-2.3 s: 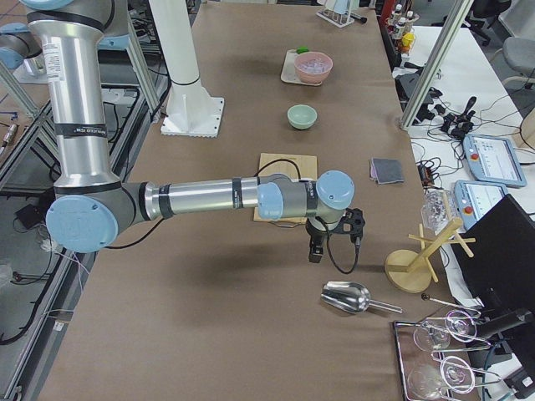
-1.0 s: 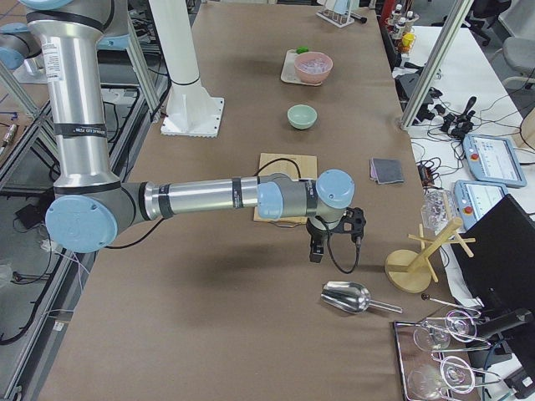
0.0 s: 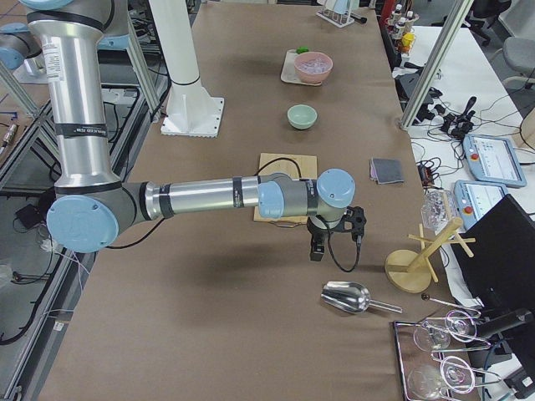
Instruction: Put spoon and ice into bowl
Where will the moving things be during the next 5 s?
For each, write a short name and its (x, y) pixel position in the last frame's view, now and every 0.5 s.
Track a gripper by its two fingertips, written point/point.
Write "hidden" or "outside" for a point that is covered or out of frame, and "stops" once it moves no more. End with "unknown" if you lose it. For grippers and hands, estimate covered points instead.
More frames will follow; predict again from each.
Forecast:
robot's left gripper: outside outside outside outside (323, 4)/(321, 9) (323, 10)/(323, 14) (320, 34)/(320, 41) (319, 50)/(317, 58) (320, 55)/(318, 64) (320, 58)/(317, 66) (318, 60)/(315, 68)
robot's right gripper: (315, 227)/(313, 255) (315, 227)/(313, 255) (316, 223)/(315, 250) (322, 210)/(323, 238) (325, 199)/(328, 225) (326, 199)/(328, 226) (325, 197)/(327, 223) (323, 196)/(326, 223) (323, 193)/(325, 218) stops

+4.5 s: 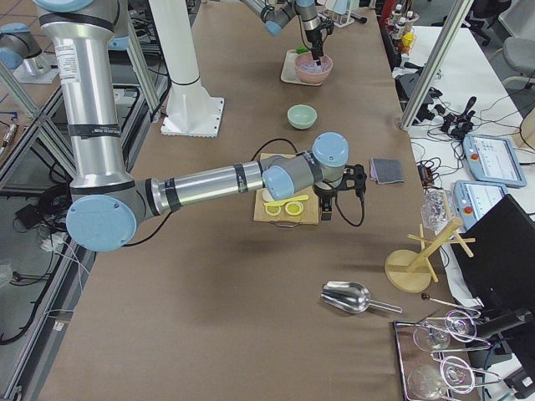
clear ice cube: (317, 68) (317, 68) (317, 68) (317, 68) (317, 68) (318, 64) (319, 59) (321, 60) (323, 61) (320, 71) (315, 82)
robot's left gripper: (319, 58)/(317, 66) (318, 60)/(315, 68) (318, 61)/(315, 69) (317, 63)/(316, 69) (317, 65)/(316, 68) (317, 64)/(316, 67) (319, 57)/(318, 60) (325, 47)/(324, 49) (322, 60)/(322, 61) (314, 74)/(315, 75) (314, 78)/(314, 80)
robot's right gripper: (322, 190)/(324, 215) (323, 189)/(324, 214) (323, 188)/(324, 213) (323, 188)/(324, 213) (323, 188)/(324, 213) (323, 187)/(324, 212) (324, 181)/(325, 206) (319, 170)/(320, 192) (312, 160)/(313, 180) (301, 165)/(303, 182) (299, 172)/(301, 185)

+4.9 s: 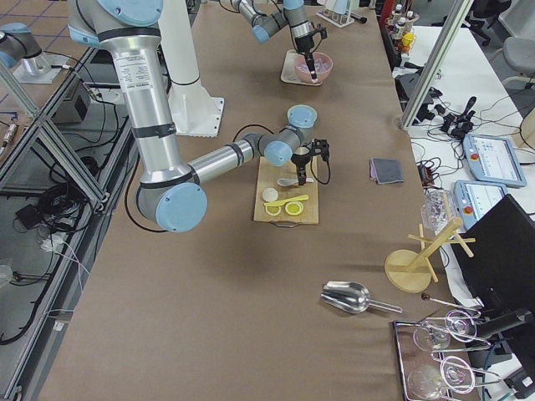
white spoon: (293, 181) (297, 176) (300, 171) (303, 166) (306, 152) (308, 138) (309, 124) (309, 109) (313, 99) (312, 104) (309, 113)
clear ice cube: (315, 81) (311, 86) (307, 91) (304, 96) hidden hidden hidden (301, 122) stops
robot's left gripper: (314, 78)/(314, 79) (313, 79)/(313, 81) (312, 81)/(312, 83) (303, 92)/(303, 94) (301, 104)/(301, 107) (301, 105)/(300, 108) (305, 83)/(303, 90) (324, 45)/(321, 56) (327, 30)/(324, 40) (329, 25)/(327, 35) (335, 15)/(333, 24)
robot's right gripper: (299, 171)/(301, 185) (302, 174)/(303, 184) (304, 176)/(304, 179) (313, 163)/(313, 166) (318, 145)/(318, 148) (319, 134)/(319, 137) (317, 124)/(317, 127) (317, 108)/(317, 111) (322, 96)/(322, 99) (322, 103)/(321, 105) (319, 107)/(318, 110)

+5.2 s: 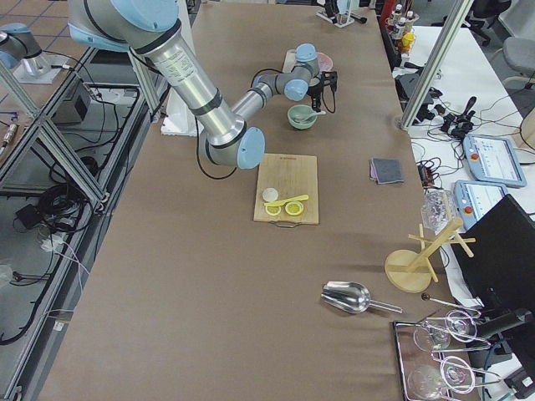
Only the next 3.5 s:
robot's left gripper: (336, 13)/(335, 22) (334, 10)/(333, 19) outside/(326, 4) outside outside outside stops
robot's right gripper: (318, 103)/(318, 111) (324, 107)/(326, 123) (339, 143)/(344, 161) (345, 193)/(357, 213) (314, 240)/(323, 267) (292, 262)/(297, 291) stops

